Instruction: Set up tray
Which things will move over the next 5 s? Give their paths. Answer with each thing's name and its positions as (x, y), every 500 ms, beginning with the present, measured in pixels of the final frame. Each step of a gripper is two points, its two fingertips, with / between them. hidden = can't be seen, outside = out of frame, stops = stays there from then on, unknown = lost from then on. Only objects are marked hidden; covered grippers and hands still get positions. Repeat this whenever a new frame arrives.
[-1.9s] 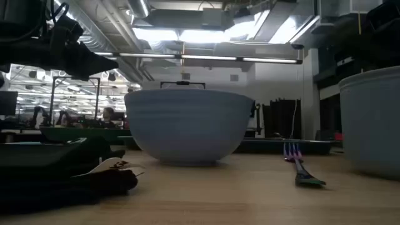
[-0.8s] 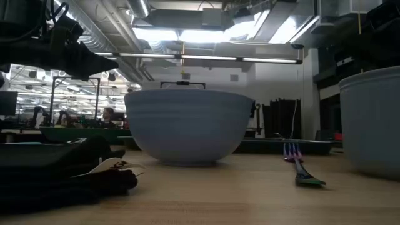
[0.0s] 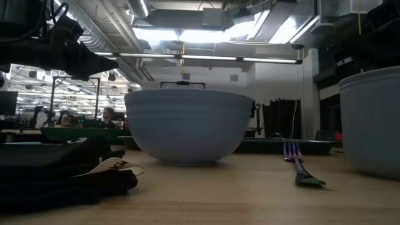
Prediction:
robot's left gripper: (117, 66)/(117, 66) (117, 66)/(117, 66) (117, 66)/(117, 66) (117, 66)/(117, 66) (117, 66)/(117, 66) (117, 66)/(117, 66) (117, 66)/(117, 66) (117, 66)/(117, 66) (117, 52)/(117, 52) (122, 57)/(122, 57) (129, 59)/(129, 59)
robot's right gripper: (345, 41)/(342, 43) (345, 41)/(342, 43) (345, 41)/(342, 43) (345, 41)/(342, 43) (345, 42)/(342, 43) (345, 42)/(342, 43) (337, 46)/(335, 47) (336, 46)/(335, 47) (320, 31)/(320, 31) (289, 31)/(289, 32) (289, 38)/(289, 39)

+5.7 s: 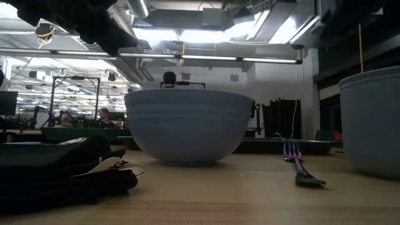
robot's right gripper: (327, 37)/(327, 37) (385, 26)/(384, 27) outside outside outside outside outside outside outside outside outside

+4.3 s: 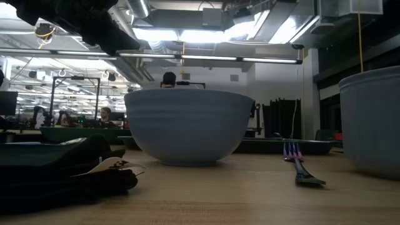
gray mug: (384, 122) (385, 121) (383, 112) (367, 56) (315, 59) (263, 61) (235, 64) (225, 64) (214, 64) (209, 67) (209, 70)
robot's left gripper: (138, 46)/(138, 46) (138, 47)/(138, 47) (138, 47)/(138, 47) (139, 46)/(139, 46) (146, 35)/(146, 35) (174, 55)/(174, 55) (181, 44)/(179, 44) (191, 33)/(188, 35) (193, 30)/(189, 33) (198, 46)/(194, 50) (204, 51)/(201, 55)
robot's right gripper: outside outside outside outside (345, 48)/(342, 49) (282, 57)/(281, 58) (257, 66)/(256, 67) (247, 66)/(246, 66) (235, 59)/(234, 59) (228, 65)/(227, 66) (230, 69)/(229, 69)

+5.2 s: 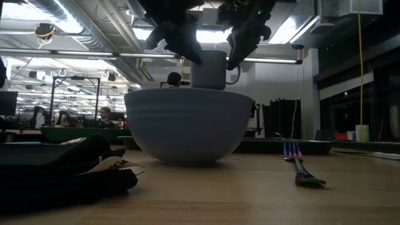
gray mug: (209, 71) (209, 71) (209, 76) (201, 76) (187, 69) (173, 81) (173, 85) hidden hidden hidden hidden
robot's left gripper: (203, 58)/(199, 62) (203, 59)/(201, 62) (202, 62)/(202, 62) (196, 64)/(196, 64) (178, 56)/(178, 56) (167, 67)/(166, 67) (168, 89)/(168, 89) (178, 98)/(178, 98) (175, 102)/(175, 102) (172, 110)/(172, 110) (170, 113)/(170, 113)
robot's right gripper: (230, 70)/(229, 70) (230, 70)/(229, 70) (228, 68)/(227, 68) (228, 64)/(226, 63) (228, 49)/(227, 50) (232, 63)/(232, 63) (237, 76)/(236, 76) (239, 81)/(239, 81) stops

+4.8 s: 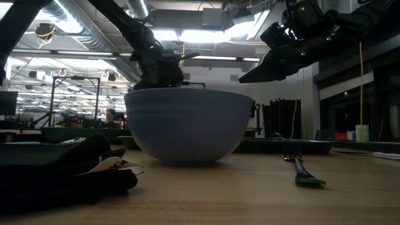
robot's left gripper: (170, 113)/(170, 113) (171, 116)/(171, 116) (174, 115)/(173, 115) (177, 113)/(174, 114) (179, 104)/(176, 104) (177, 70)/(174, 70) (160, 72)/(160, 72) (137, 80)/(137, 80) (128, 82)/(129, 82) (107, 101)/(110, 101) (102, 117)/(104, 118)

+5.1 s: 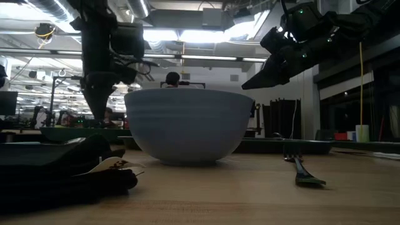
green plate: (89, 136) (89, 136) (89, 136) (89, 136) (89, 136) (89, 134) (93, 115) (105, 87) (123, 81) (152, 84) (164, 100)
robot's left gripper: (99, 120)/(101, 121) (90, 129)/(91, 131) (92, 129)/(93, 131) (85, 138)/(85, 141) (85, 139)/(85, 140) (87, 136)/(87, 136) (91, 110)/(91, 110) (106, 78)/(106, 78) (116, 73)/(116, 73) (136, 74)/(136, 74) (145, 93)/(145, 93)
robot's right gripper: (243, 87)/(242, 87) (239, 81)/(239, 81) (239, 79)/(238, 80) (239, 79)/(238, 80) (239, 79)/(238, 80) (239, 79)/(238, 80) (239, 79)/(238, 80) (237, 76)/(237, 77) (237, 71)/(237, 72) (245, 61)/(245, 61) (247, 67)/(247, 67)

